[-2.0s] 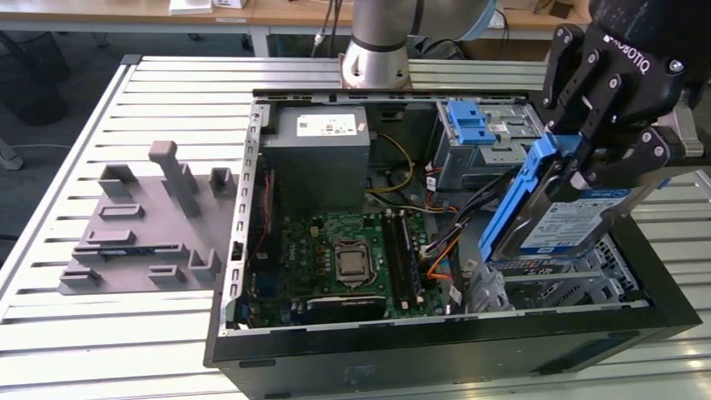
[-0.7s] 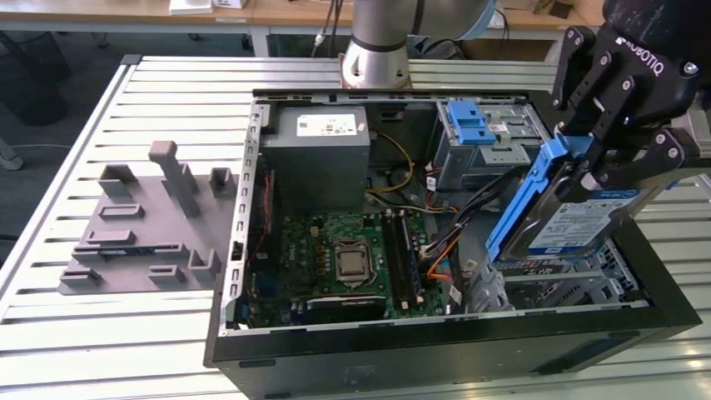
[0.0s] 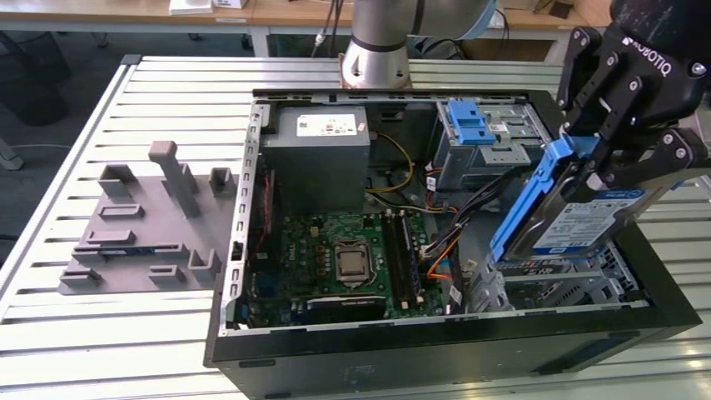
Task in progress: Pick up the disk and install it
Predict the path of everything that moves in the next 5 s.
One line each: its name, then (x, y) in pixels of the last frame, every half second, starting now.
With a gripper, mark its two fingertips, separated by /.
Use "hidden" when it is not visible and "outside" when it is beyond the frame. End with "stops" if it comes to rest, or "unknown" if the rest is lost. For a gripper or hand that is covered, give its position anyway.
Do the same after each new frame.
gripper: (560, 170)/(575, 195) (563, 171)/(577, 196) (564, 172)/(578, 197) (564, 174)/(579, 199) (565, 176)/(579, 202) (565, 178)/(579, 204) (564, 180)/(578, 206) (563, 182)/(577, 207) (561, 184)/(575, 209) stops

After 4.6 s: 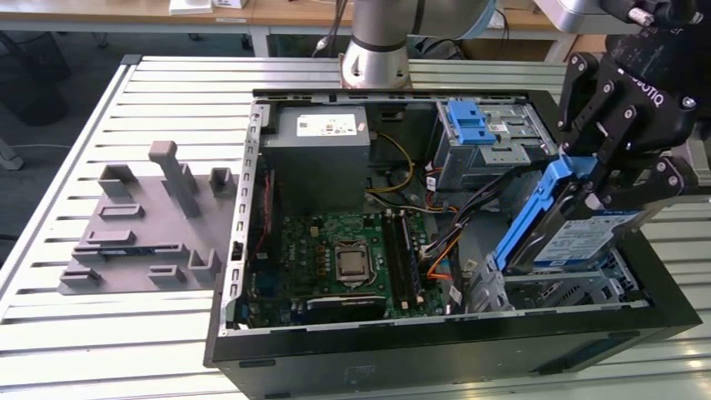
hard disk in blue caddy: (582, 218) (581, 219) (580, 220) (579, 221) (578, 222) (577, 223) (576, 225) (575, 226) stops
gripper: (559, 187)/(573, 212) (558, 188)/(572, 213) (558, 188)/(571, 214) (557, 190)/(570, 216) (555, 193)/(568, 218) (553, 196)/(566, 221) (551, 198)/(564, 223) (550, 200)/(562, 225) (548, 202)/(560, 227) stops

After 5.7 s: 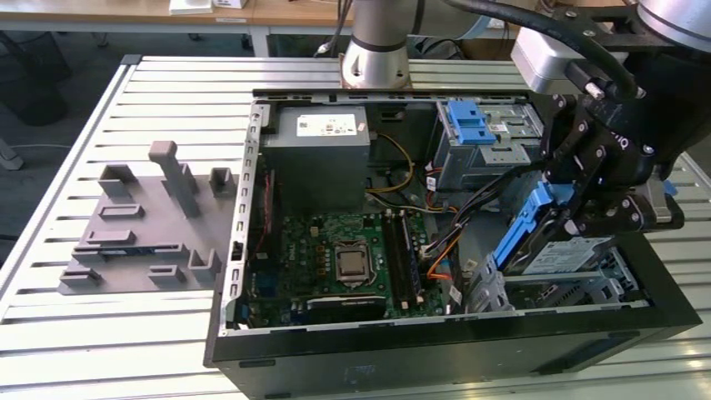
hard disk in blue caddy: (571, 231) (570, 232) (569, 233) (553, 251) (527, 281) stops
gripper: (543, 209)/(555, 233) (542, 211)/(553, 235) (541, 212)/(552, 237) (541, 212)/(552, 237) (540, 210)/(553, 239) (538, 210)/(553, 241) (538, 217)/(548, 241) (541, 227)/(544, 232) stops

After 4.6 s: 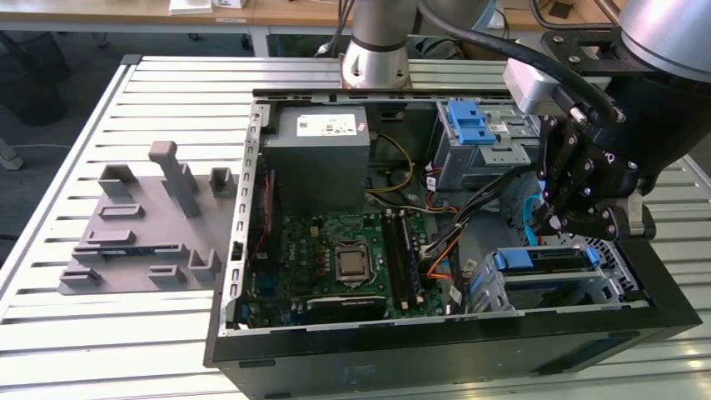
gripper: (542, 229)/(542, 230) (542, 229)/(542, 230) (547, 229)/(547, 229) (552, 225)/(553, 226) (551, 221)/(552, 222) (550, 218)/(550, 219) (549, 218)/(550, 218) (551, 215)/(552, 216) (556, 209)/(556, 210) (563, 206)/(563, 207) (570, 203)/(570, 204)

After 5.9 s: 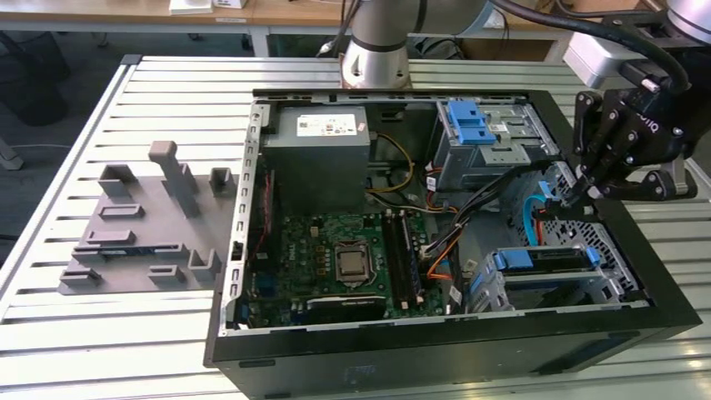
gripper: (578, 201)/(578, 202) (578, 201)/(578, 202) (578, 200)/(579, 201) (573, 196)/(577, 201) (570, 195)/(577, 206) (569, 198)/(576, 210) (568, 202)/(575, 213) (566, 204)/(574, 215) stops

